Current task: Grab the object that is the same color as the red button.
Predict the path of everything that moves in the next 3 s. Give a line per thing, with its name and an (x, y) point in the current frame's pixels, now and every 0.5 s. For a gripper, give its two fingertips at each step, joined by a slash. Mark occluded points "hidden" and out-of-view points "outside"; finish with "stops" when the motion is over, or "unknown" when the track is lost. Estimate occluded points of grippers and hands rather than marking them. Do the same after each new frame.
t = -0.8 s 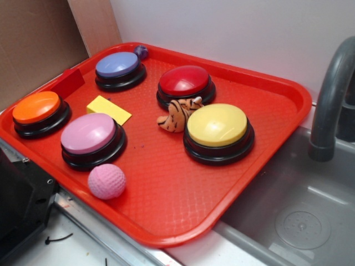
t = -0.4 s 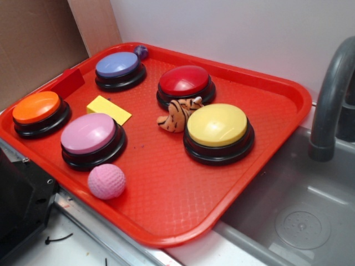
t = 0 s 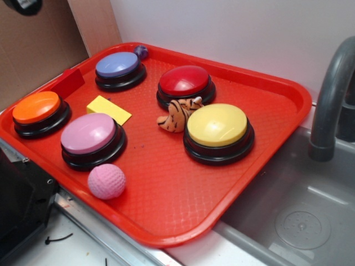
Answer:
robot's right gripper: outside/(33, 2) (34, 20)/(59, 31) (33, 45)/(63, 53) (48, 67)/(76, 74) (54, 81)/(83, 89) (60, 81)/(82, 87) (63, 81)/(79, 85)

